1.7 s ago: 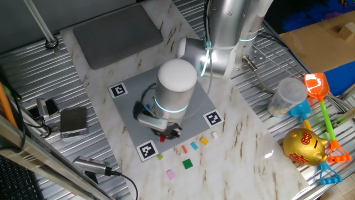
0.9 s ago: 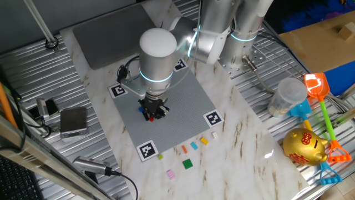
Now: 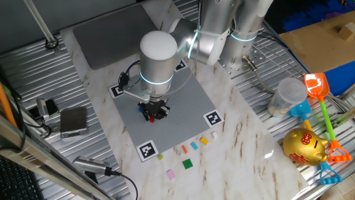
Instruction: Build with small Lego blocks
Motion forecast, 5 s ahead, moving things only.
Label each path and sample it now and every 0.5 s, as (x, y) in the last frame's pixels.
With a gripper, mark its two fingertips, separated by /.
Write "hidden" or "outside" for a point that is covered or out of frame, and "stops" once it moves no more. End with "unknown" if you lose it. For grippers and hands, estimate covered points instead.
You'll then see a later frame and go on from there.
gripper: (154, 120)/(151, 118) (150, 119)/(148, 117) (147, 119)/(146, 117) (146, 119)/(144, 117) (146, 119)/(144, 117) (146, 119)/(144, 116) (145, 119)/(144, 116) stops

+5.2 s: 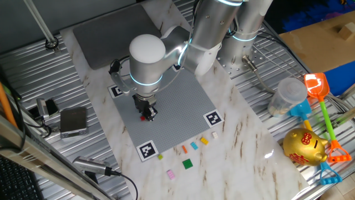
gripper: (147, 119)/(141, 112) (148, 113)/(143, 109) (149, 115)/(149, 115) (158, 121)/(158, 121) (160, 122)/(160, 122) (157, 117)/(157, 117) (148, 110)/(148, 110) (146, 109)/(146, 109) stops

